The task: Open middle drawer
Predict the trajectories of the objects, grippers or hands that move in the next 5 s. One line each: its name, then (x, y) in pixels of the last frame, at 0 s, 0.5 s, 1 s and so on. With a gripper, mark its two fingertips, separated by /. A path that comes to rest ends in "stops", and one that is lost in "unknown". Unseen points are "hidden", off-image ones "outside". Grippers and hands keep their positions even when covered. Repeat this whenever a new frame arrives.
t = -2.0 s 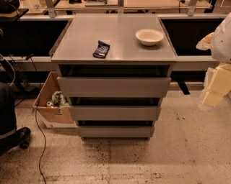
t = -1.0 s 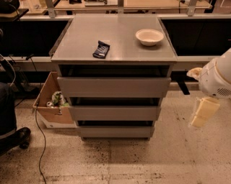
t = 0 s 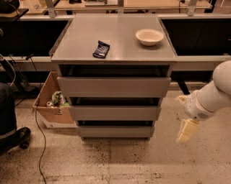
robot gripper: (176, 99)/(179, 142) (170, 101)/(170, 140) (163, 104)/(161, 139) (157, 105)/(152, 137) (151, 105)/(146, 135) (145, 104)/(139, 134) (142, 105)/(135, 133) (140, 104)/(130, 130) (139, 101)/(127, 126) (139, 100)/(125, 123) (138, 101)/(125, 119)

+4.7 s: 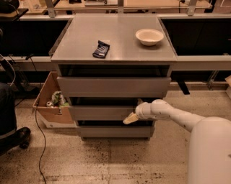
grey drawer: (115, 109) (115, 109) (115, 110) (114, 112) (114, 113) (114, 115) (114, 116) (114, 117) (114, 120) (114, 122) (114, 123)
robot gripper: (139, 99)/(124, 123) (137, 102)/(126, 118) (137, 104)/(127, 122) (139, 106)/(127, 131) (137, 112)/(129, 143) (136, 114)/(129, 136) (135, 116)/(130, 131) (133, 119)/(130, 128) (131, 125)/(130, 130) (133, 116)/(131, 127) (135, 108)/(131, 125)

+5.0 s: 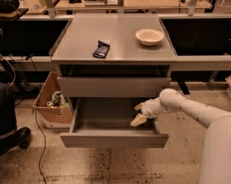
grey drawer: (114, 123) (114, 123) (114, 123) (114, 123) (114, 123) (114, 124) (114, 126) (115, 128) (114, 131) (114, 133) (114, 133)
robot gripper: (135, 108)/(131, 125) (134, 112)/(134, 117) (133, 117)/(133, 119) (131, 123)/(132, 125) (128, 126)/(128, 128) (124, 129)/(125, 131) (124, 134)/(125, 136) (124, 139)/(125, 141) (124, 143)/(124, 146) (126, 143)/(127, 145) (136, 133)/(137, 135)

